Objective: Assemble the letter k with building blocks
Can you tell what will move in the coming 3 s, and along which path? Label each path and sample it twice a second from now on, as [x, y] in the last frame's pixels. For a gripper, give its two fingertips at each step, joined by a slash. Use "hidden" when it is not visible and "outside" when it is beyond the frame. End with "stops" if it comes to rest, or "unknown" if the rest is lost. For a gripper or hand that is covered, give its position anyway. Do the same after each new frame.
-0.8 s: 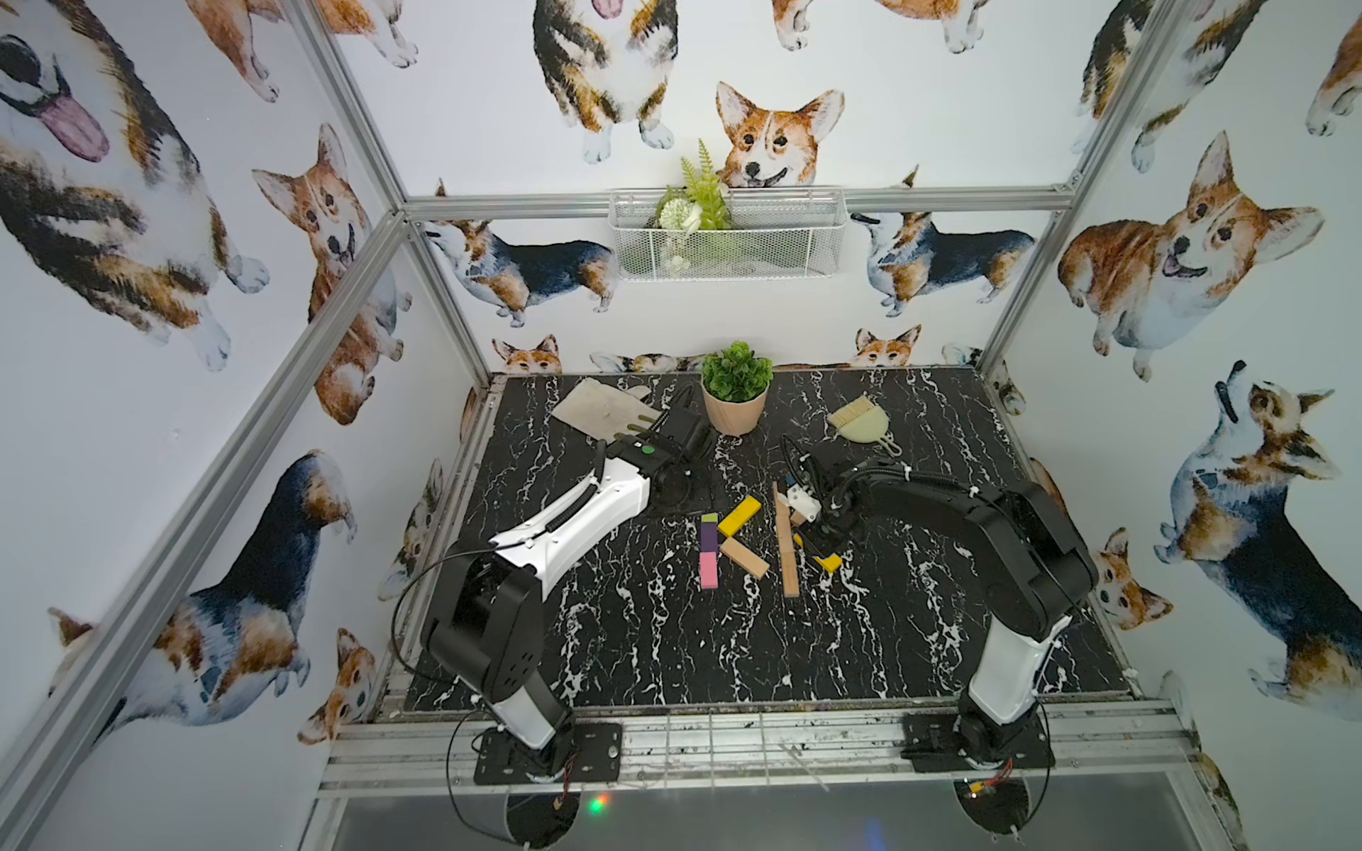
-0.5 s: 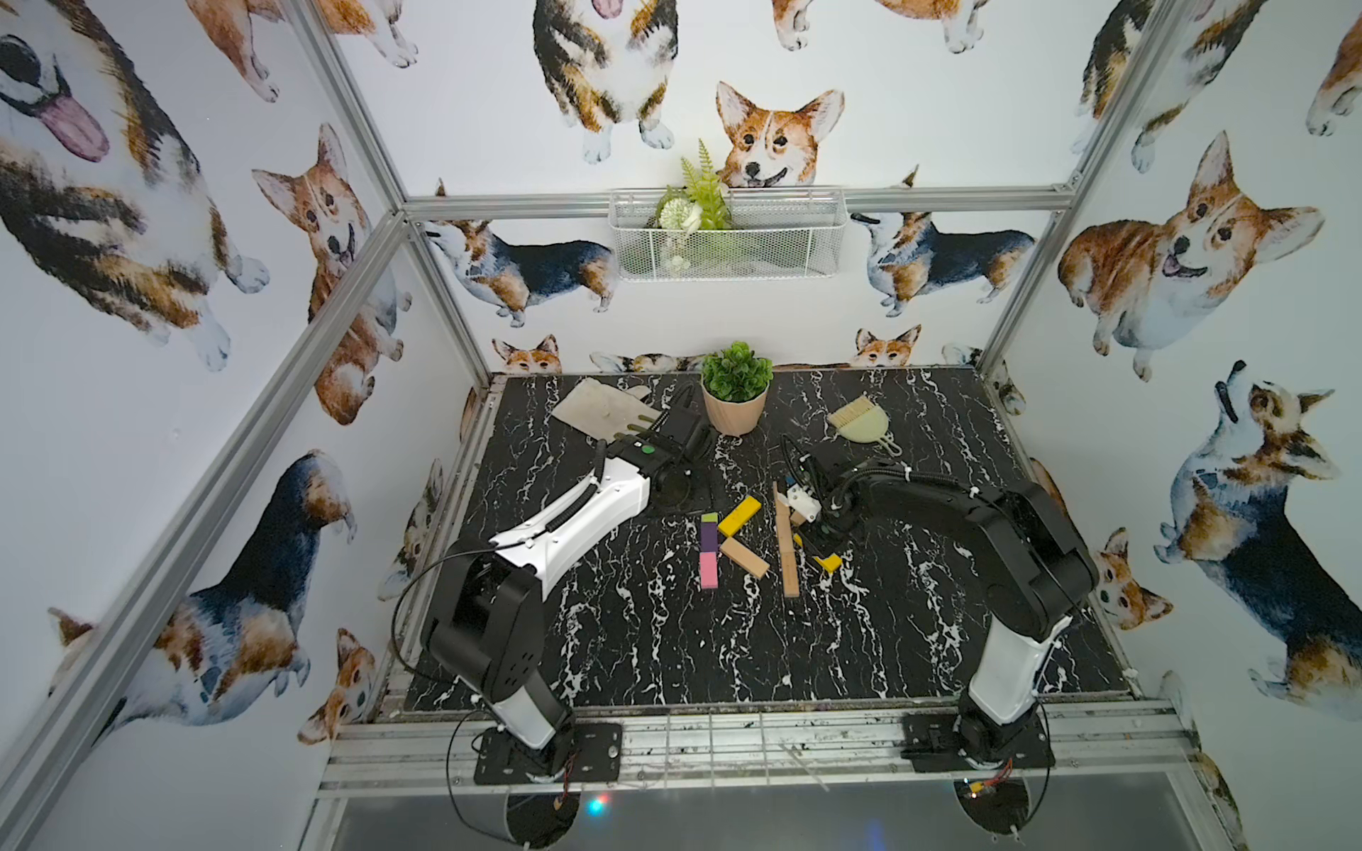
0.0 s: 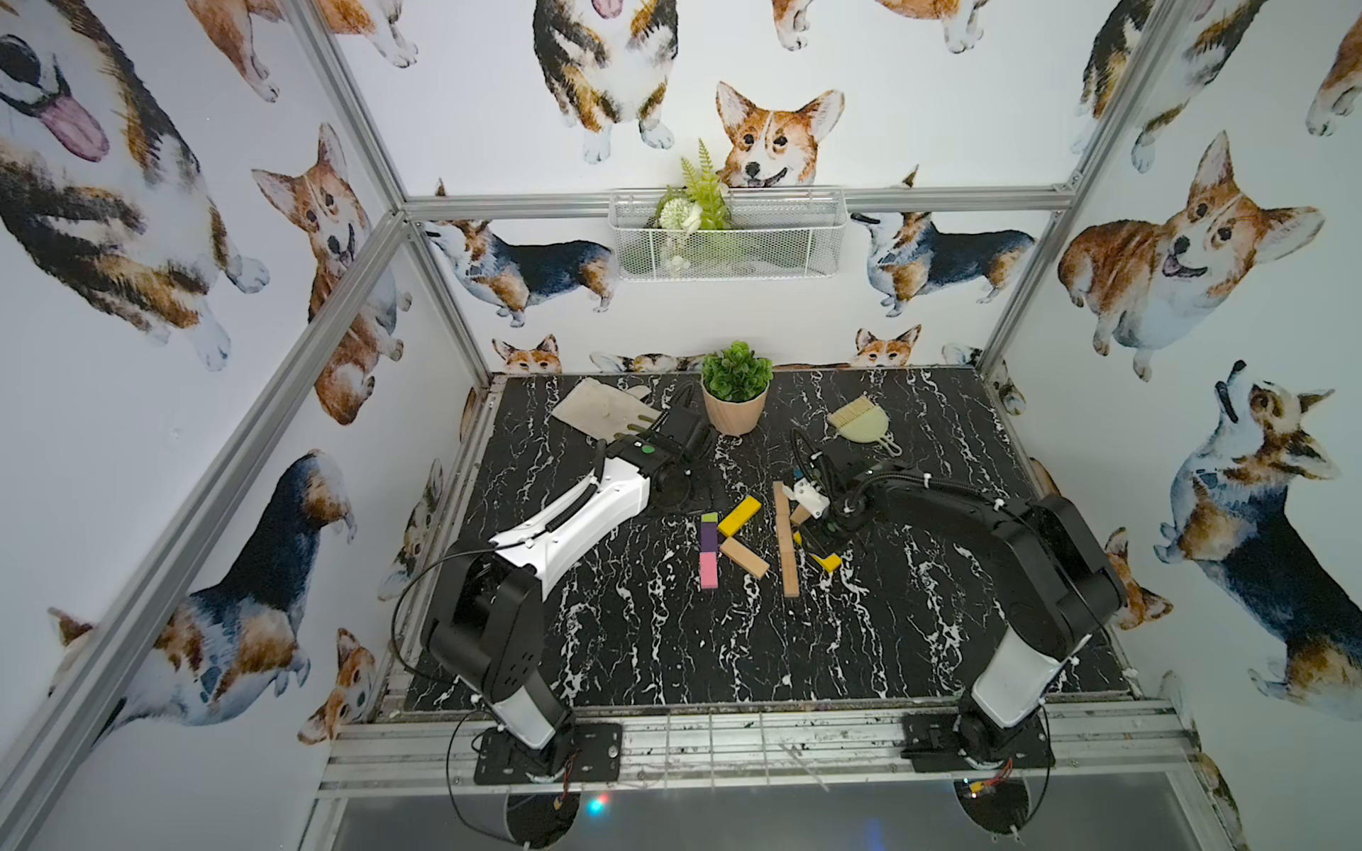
left gripper: [700, 506]/[719, 506] [664, 495]/[687, 496] [610, 505]/[637, 508] [560, 530]/[591, 533] stops
right gripper: [811, 551]/[832, 534] [896, 515]/[912, 501] [935, 519]/[954, 508] [930, 543]/[958, 537] [920, 537]/[952, 535] stops

